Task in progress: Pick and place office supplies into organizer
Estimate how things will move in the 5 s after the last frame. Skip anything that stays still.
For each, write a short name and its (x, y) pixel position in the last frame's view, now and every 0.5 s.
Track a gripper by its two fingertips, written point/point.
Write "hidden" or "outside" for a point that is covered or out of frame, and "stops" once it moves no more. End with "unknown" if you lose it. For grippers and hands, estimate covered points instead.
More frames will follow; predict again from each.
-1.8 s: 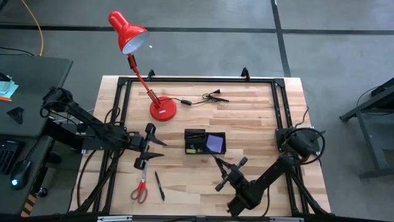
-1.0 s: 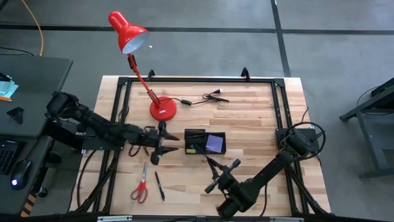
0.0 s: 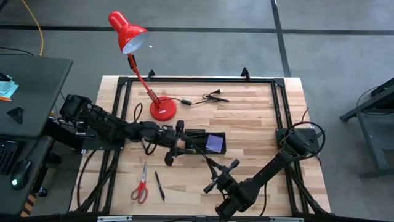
black pen: (201, 153) (201, 152) (200, 151) (199, 150) (199, 149) (202, 147) (202, 141) (198, 134) (196, 135) stops
robot's left gripper: (197, 143)/(195, 151) (198, 145)/(195, 153) (197, 148)/(196, 150) (197, 149)/(197, 149) (197, 149)/(197, 149) (198, 145)/(198, 145) (198, 135)/(198, 136) (196, 130)/(196, 130) (193, 134)/(193, 134) (194, 129)/(194, 130) (196, 132)/(197, 139)
robot's right gripper: (207, 160)/(208, 159) (206, 157)/(207, 157) (206, 157)/(207, 157) (204, 156)/(205, 156) (203, 157)/(205, 155) (204, 161)/(207, 158) (208, 170)/(210, 167) stops

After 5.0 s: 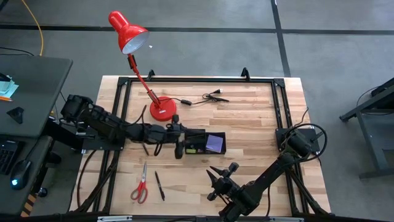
robot's left gripper: (196, 132)/(197, 139) (188, 165)/(186, 173) (178, 161)/(178, 169) (176, 181)/(172, 189) (173, 189)/(167, 196) (163, 190)/(156, 196) (160, 186)/(153, 190) (168, 177)/(162, 182) (166, 181)/(161, 187) (163, 179)/(157, 185) (162, 180)/(157, 185)
robot's right gripper: (207, 169)/(209, 166) (207, 166)/(209, 163) (200, 169)/(202, 166) (192, 175)/(193, 171) (208, 195)/(205, 191) (234, 153)/(234, 149) (240, 147)/(240, 143) stops

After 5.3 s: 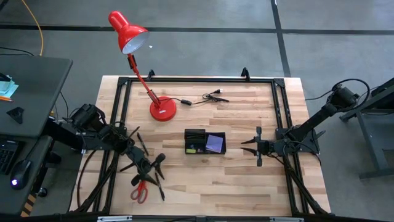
black pen: (159, 186) (159, 186) (159, 186) (159, 186) (161, 186) (169, 185) (177, 184) (186, 181) (195, 176) (200, 172) (202, 171)
robot's left gripper: (164, 181)/(158, 186) (166, 179)/(161, 185) (161, 185)/(155, 189) (164, 186)/(157, 190) (164, 187)/(159, 190) (166, 185)/(165, 186) (180, 184)/(180, 185) (187, 184)/(186, 185) (198, 176)/(198, 177) (203, 173)/(203, 174) (204, 172)/(204, 172)

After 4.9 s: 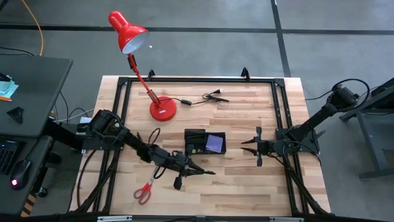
black pen: (201, 171) (205, 171) (207, 170) (207, 169) (207, 168) (207, 172) (206, 178) stops
robot's left gripper: (204, 172)/(204, 173) (208, 170)/(207, 171) (209, 170)/(209, 171) (210, 168)/(209, 169) (210, 167)/(209, 169) (210, 167)/(209, 169) (209, 173)/(209, 174) (200, 179)/(200, 181) (201, 174)/(200, 180) (201, 175)/(201, 181) (200, 176)/(200, 178)
robot's right gripper: (240, 147)/(240, 144) (239, 142)/(239, 138) (240, 153)/(239, 150) (223, 169)/(222, 161) (216, 179)/(213, 165) (215, 177)/(212, 165) (217, 179)/(216, 174) (230, 180)/(230, 174) (229, 178)/(230, 172) stops

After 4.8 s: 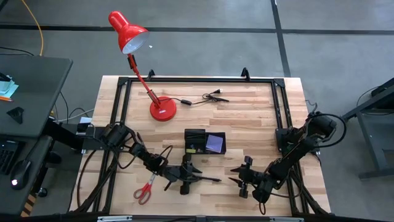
black pen: (207, 178) (207, 175) (209, 178) (209, 175) (209, 173) stops
robot's left gripper: (200, 175)/(200, 180) (201, 176)/(201, 178) (203, 177)/(203, 179) (204, 178)/(203, 180) (204, 169)/(204, 176) (203, 166)/(203, 172) (203, 170)/(203, 172) (203, 171)/(203, 172) stops

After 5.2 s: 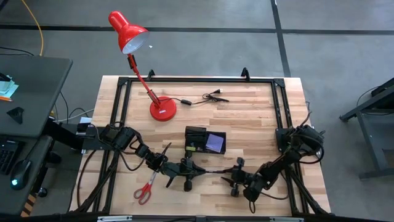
black pen: (212, 172) (211, 174) (211, 178) (207, 164) (205, 145) (201, 134) (198, 134) (196, 134) stops
robot's left gripper: (204, 174)/(204, 175) (204, 174)/(204, 176) (203, 184)/(201, 191) (184, 187)/(180, 194) (176, 171)/(173, 178) (173, 160)/(171, 167) (173, 158)/(172, 165) (173, 158)/(172, 165) (173, 158)/(172, 165) (173, 158)/(172, 165) (172, 163)/(170, 170)
robot's right gripper: (222, 178)/(223, 172) (222, 175)/(222, 174) (222, 178)/(222, 178) (219, 166)/(219, 166) (218, 143)/(218, 142) (220, 130)/(220, 130) (220, 133)/(220, 133) (213, 132)/(213, 131) (213, 131)/(213, 130) (205, 130)/(206, 124) (195, 156)/(195, 150)

